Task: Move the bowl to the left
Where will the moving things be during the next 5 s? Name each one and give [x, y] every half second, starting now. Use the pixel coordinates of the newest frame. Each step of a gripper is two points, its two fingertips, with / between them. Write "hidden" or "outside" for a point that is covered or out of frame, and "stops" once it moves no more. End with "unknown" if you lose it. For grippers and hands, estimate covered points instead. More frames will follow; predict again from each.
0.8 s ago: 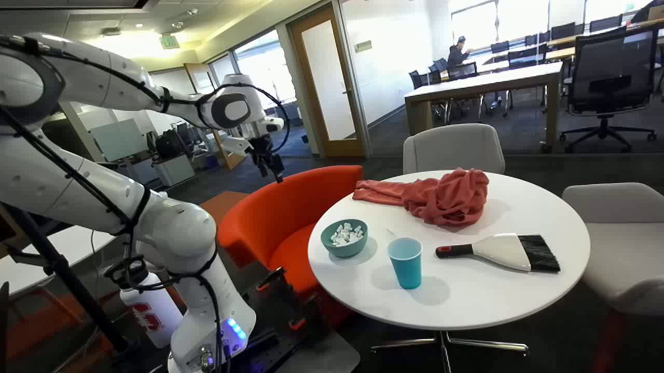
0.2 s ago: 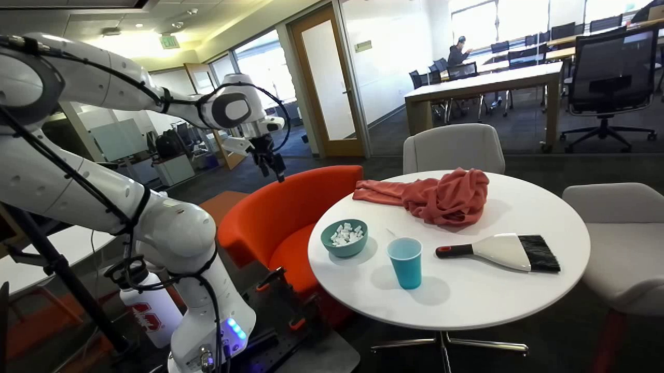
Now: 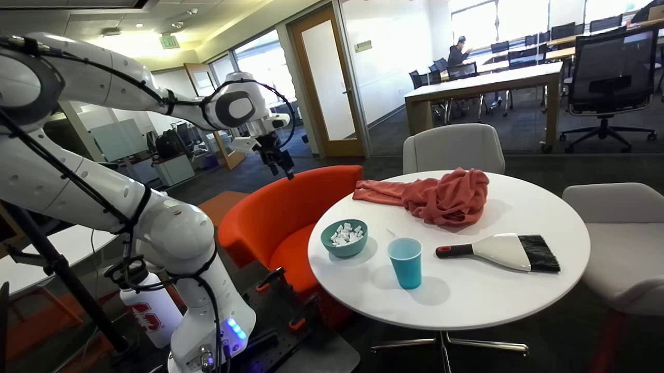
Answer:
teal bowl with white pieces: [344, 237] [344, 237] [344, 237] [344, 237] [344, 237] [344, 237] [344, 237] [344, 237] [344, 236] [344, 234] [350, 222]
gripper: [292, 178]/[277, 174] [327, 184]/[313, 181] [349, 207]/[334, 202] [352, 209]/[334, 205] [368, 222]/[347, 217] [371, 228]/[350, 223] [372, 231]/[350, 226] [377, 240]/[359, 237] [371, 245]/[365, 244] [366, 236]/[364, 236] [365, 210]/[364, 210]

